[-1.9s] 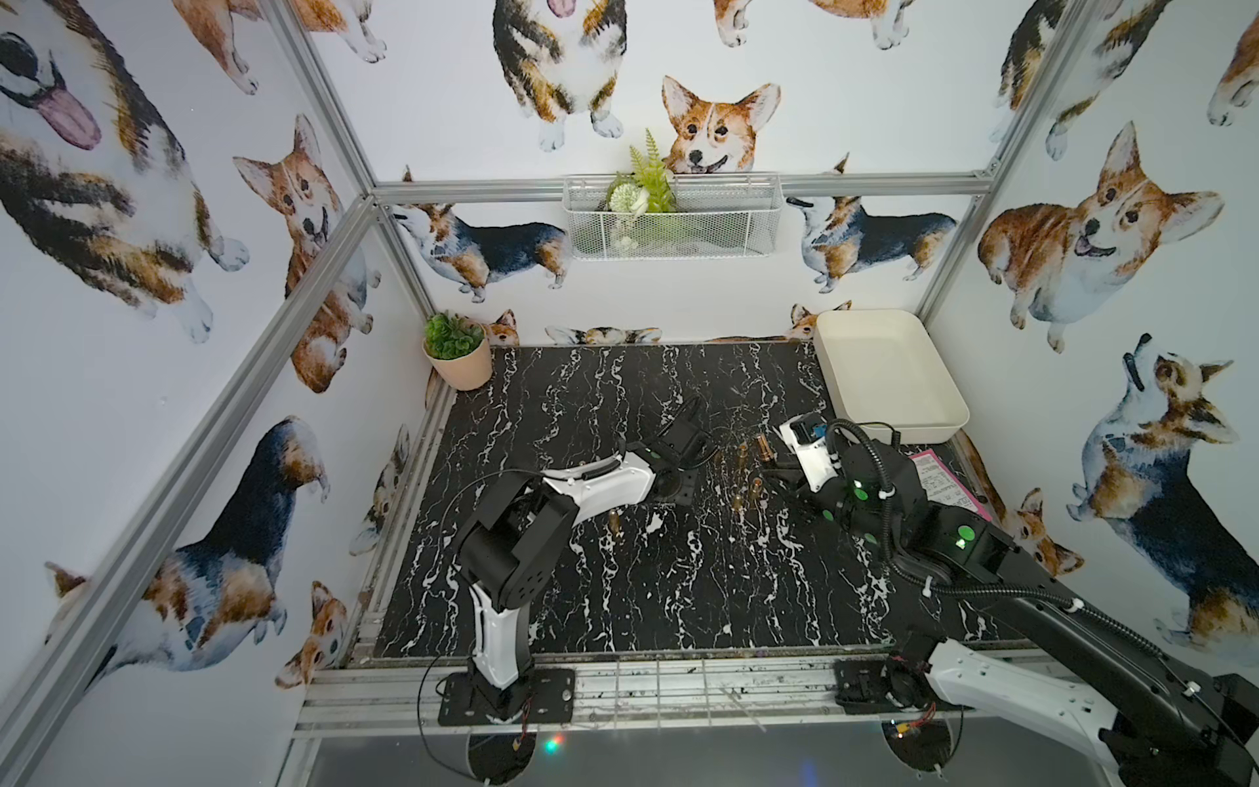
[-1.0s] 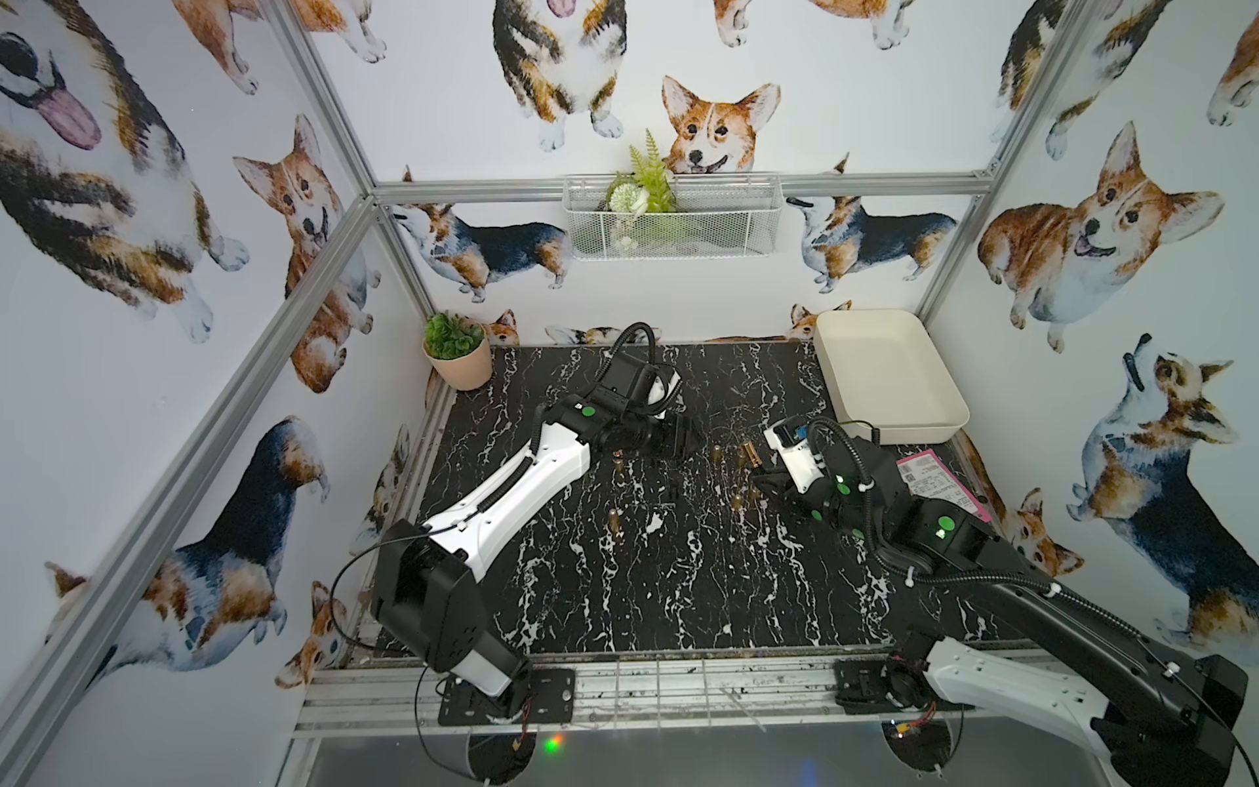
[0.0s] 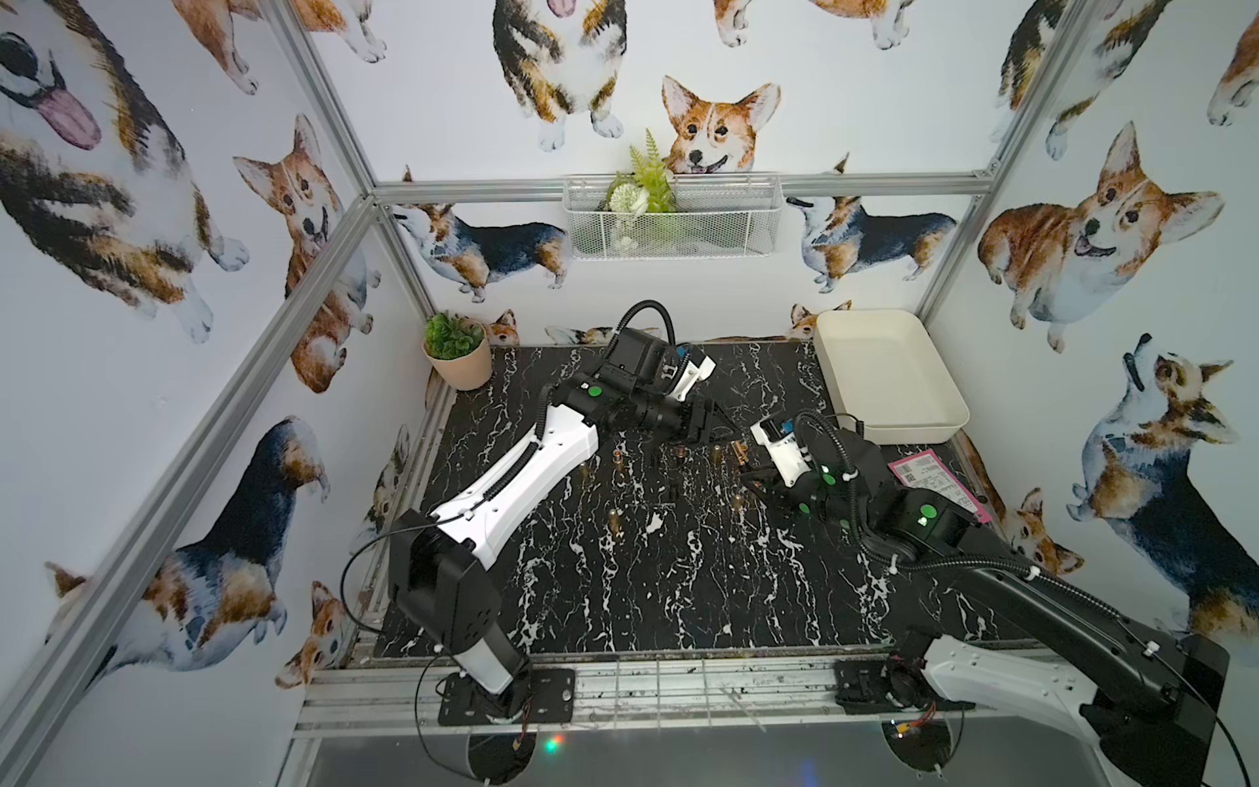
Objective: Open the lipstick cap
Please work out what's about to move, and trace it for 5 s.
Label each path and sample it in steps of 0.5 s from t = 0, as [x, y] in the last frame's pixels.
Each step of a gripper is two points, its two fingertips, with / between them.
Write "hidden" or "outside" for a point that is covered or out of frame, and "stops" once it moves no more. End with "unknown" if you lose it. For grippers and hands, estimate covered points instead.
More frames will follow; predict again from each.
copper lipstick base with red tip: [742, 454] [740, 454] [736, 454] [734, 454] [734, 454] [728, 454] [690, 451] hidden hidden hidden hidden
left gripper: [740, 433]/[732, 447] [742, 439]/[734, 451] [738, 441]/[730, 453] [734, 445]/[728, 451] [734, 445]/[728, 451] [726, 445]/[721, 451] [689, 443]/[683, 449] [691, 465]/[690, 471] [693, 487]/[698, 492] [692, 500]/[700, 506] [690, 498]/[705, 507]
right gripper: [742, 470]/[749, 464] [738, 468]/[746, 462] [736, 466]/[744, 460] [734, 466]/[742, 460] [732, 470]/[746, 456] [736, 472]/[749, 456] [759, 472]/[771, 456] [765, 471]/[776, 455] stops

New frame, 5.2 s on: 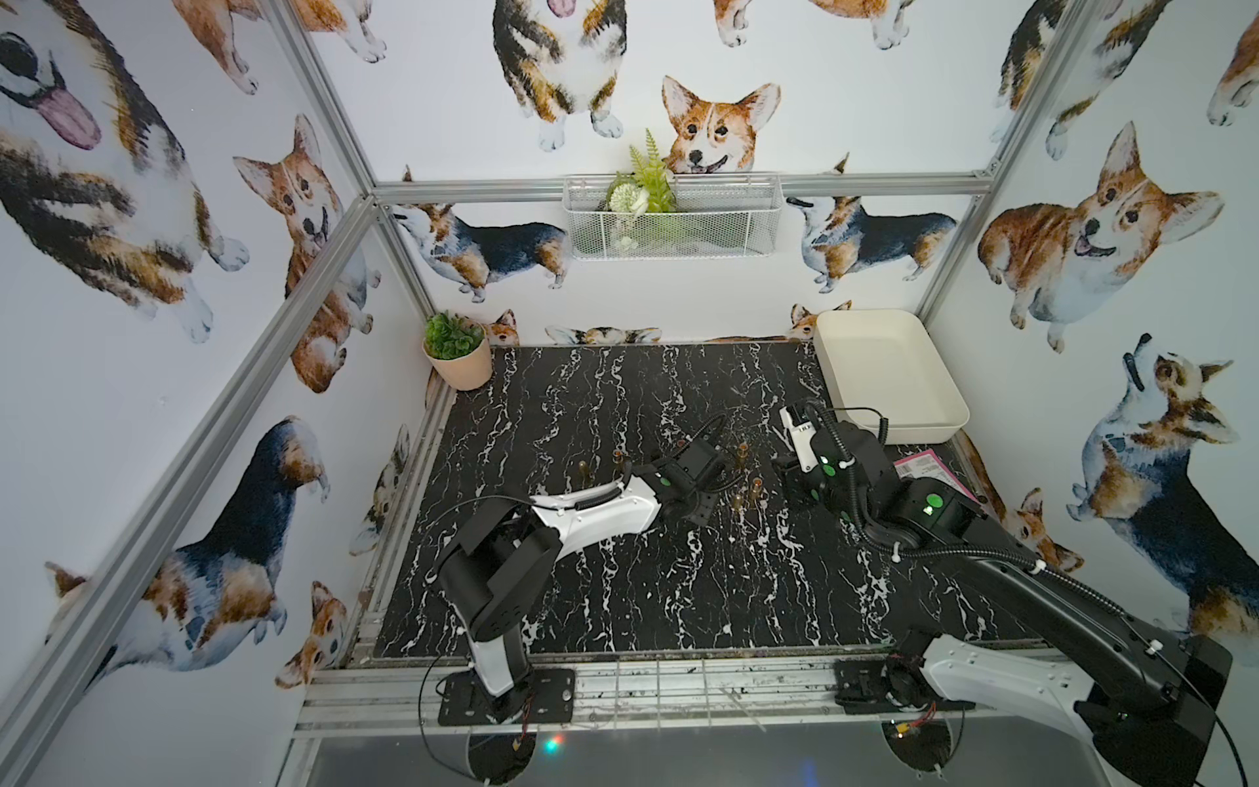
gold lipstick base: hidden [614, 523] [614, 523] [614, 523] [614, 523] [614, 523] [614, 523] [614, 523] [625, 500] [661, 482] [700, 469]
gold lipstick cap: hidden [614, 517] [614, 517] [614, 517] [614, 517] [614, 517] [614, 517] [614, 517] [623, 494] [657, 477] [692, 465]
left gripper: [689, 498]/[706, 508] [655, 454]/[673, 464] [604, 488]/[626, 496] [604, 504]/[626, 511] [605, 509]/[624, 515] [607, 512]/[623, 516] [608, 514]/[621, 517] [610, 514]/[618, 517] [619, 490]/[627, 494] [655, 472]/[656, 477] [692, 459]/[686, 465]
right gripper: [771, 472]/[781, 454] [759, 464]/[769, 447] [728, 466]/[740, 451] [726, 466]/[738, 451] [727, 467]/[739, 451] [729, 468]/[740, 452] [730, 468]/[742, 453] [732, 468]/[743, 453] [724, 475]/[736, 459] [715, 485]/[728, 469] [708, 494]/[721, 478]

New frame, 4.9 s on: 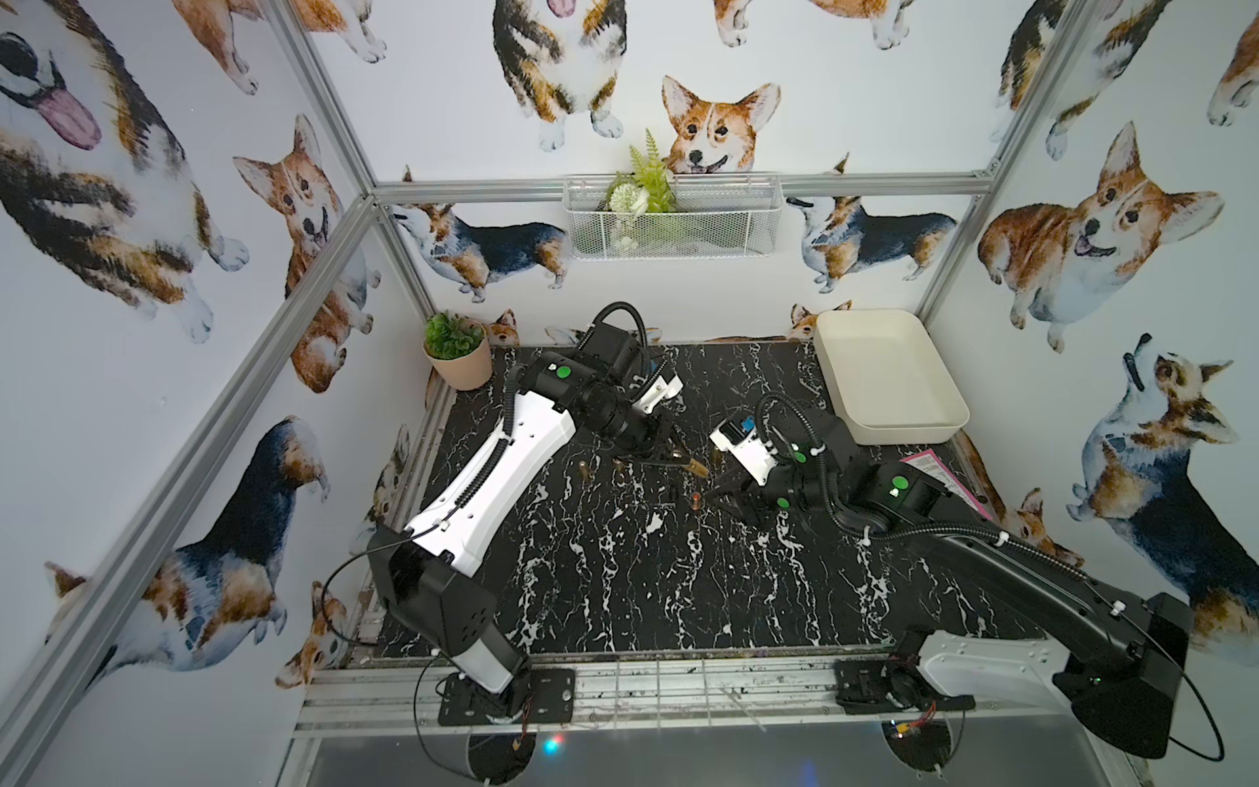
gold lipstick cap: [690, 464] [697, 467] [699, 471] [702, 472] [701, 469] [681, 454] hidden hidden hidden hidden [600, 514]
left gripper: [690, 458]/[685, 464] [697, 461]/[691, 467] [699, 465]/[693, 471] [702, 466]/[696, 472] [701, 463]/[695, 469] [678, 450]/[672, 456] [637, 476]/[639, 480] [600, 500]/[608, 504] [596, 510]/[604, 514] [594, 510]/[608, 514] [593, 488]/[613, 495]

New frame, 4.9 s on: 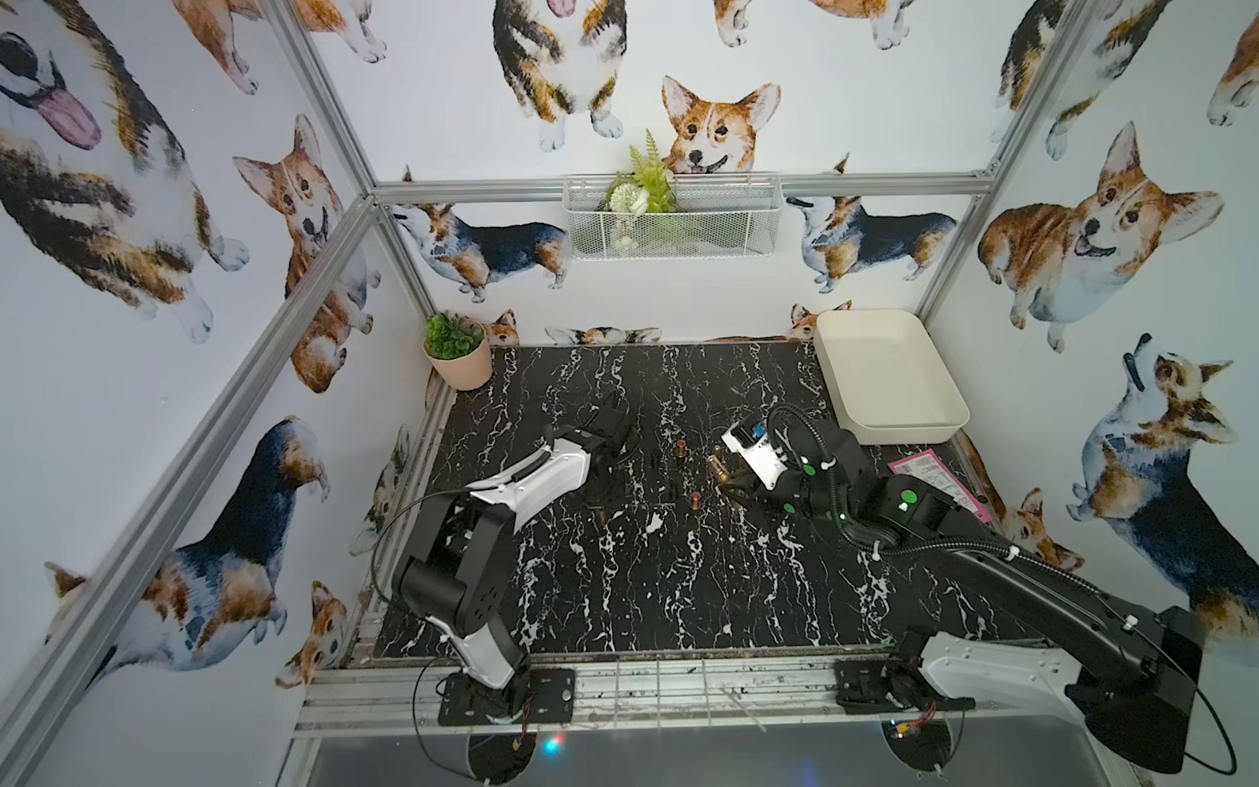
gold lipstick base: [718, 470] [708, 470] [700, 471] [693, 472] [690, 472] [689, 472] [670, 469] [645, 477] [624, 492] hidden hidden
left gripper: [592, 498]/[612, 504] [598, 451]/[618, 458] [651, 448]/[652, 461] [685, 451]/[675, 465] [687, 458]/[679, 468] [685, 462]/[679, 468] [667, 459]/[661, 465] [641, 467]/[641, 472] [619, 486]/[627, 490] [624, 495]/[632, 499] [629, 504]/[636, 508]
right gripper: [720, 484]/[728, 478] [710, 484]/[718, 478] [702, 484]/[709, 478] [695, 484]/[703, 478] [692, 485]/[701, 477] [690, 488]/[702, 474] [702, 485]/[715, 470] [711, 484]/[725, 468] stops

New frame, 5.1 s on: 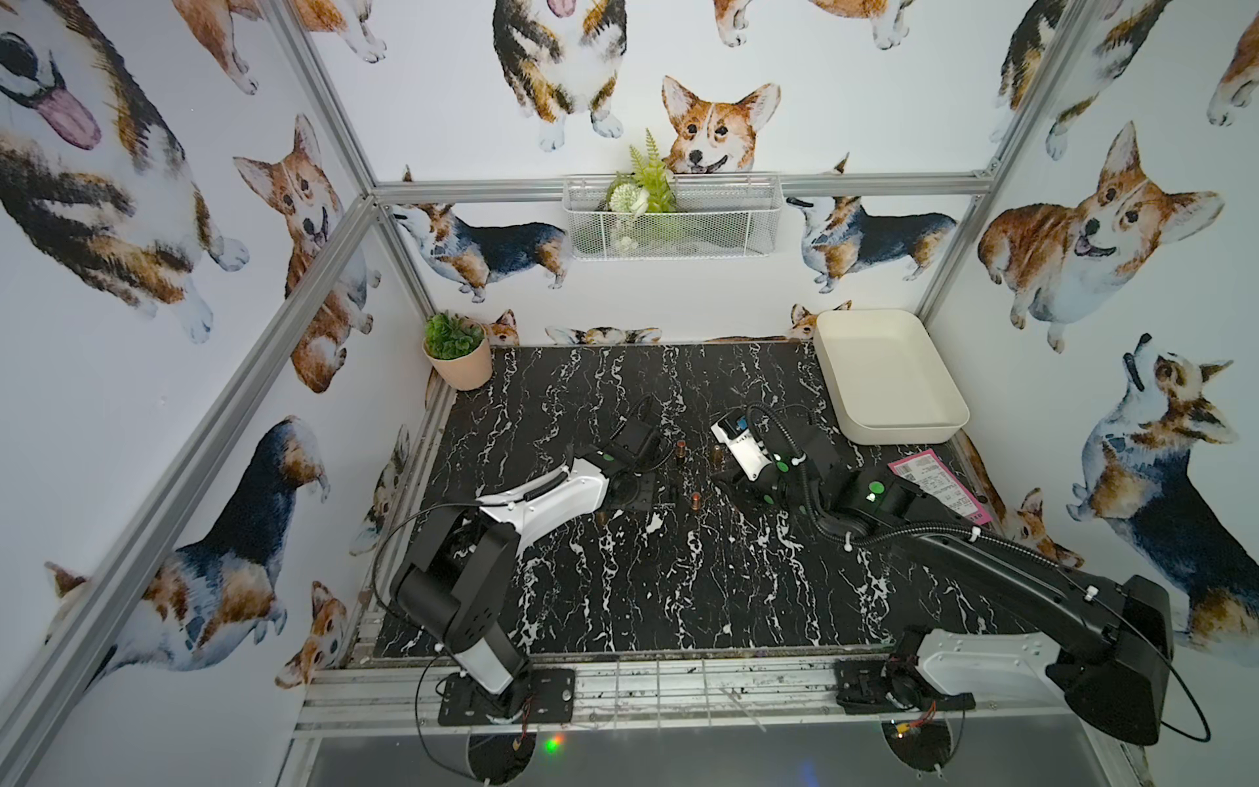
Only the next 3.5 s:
left gripper: [629, 506]/[637, 510] [629, 506]/[637, 510] [625, 504]/[642, 511] [630, 474]/[650, 482] [575, 435]/[594, 442] [528, 459]/[548, 464] [533, 475]/[550, 483] [557, 469]/[562, 487]
right gripper: [720, 484]/[734, 468] [718, 484]/[732, 468] [716, 482]/[730, 467] [718, 469]/[731, 454] [748, 436]/[754, 418] [790, 444]/[794, 424] [823, 466]/[826, 446] [828, 479]/[832, 459]

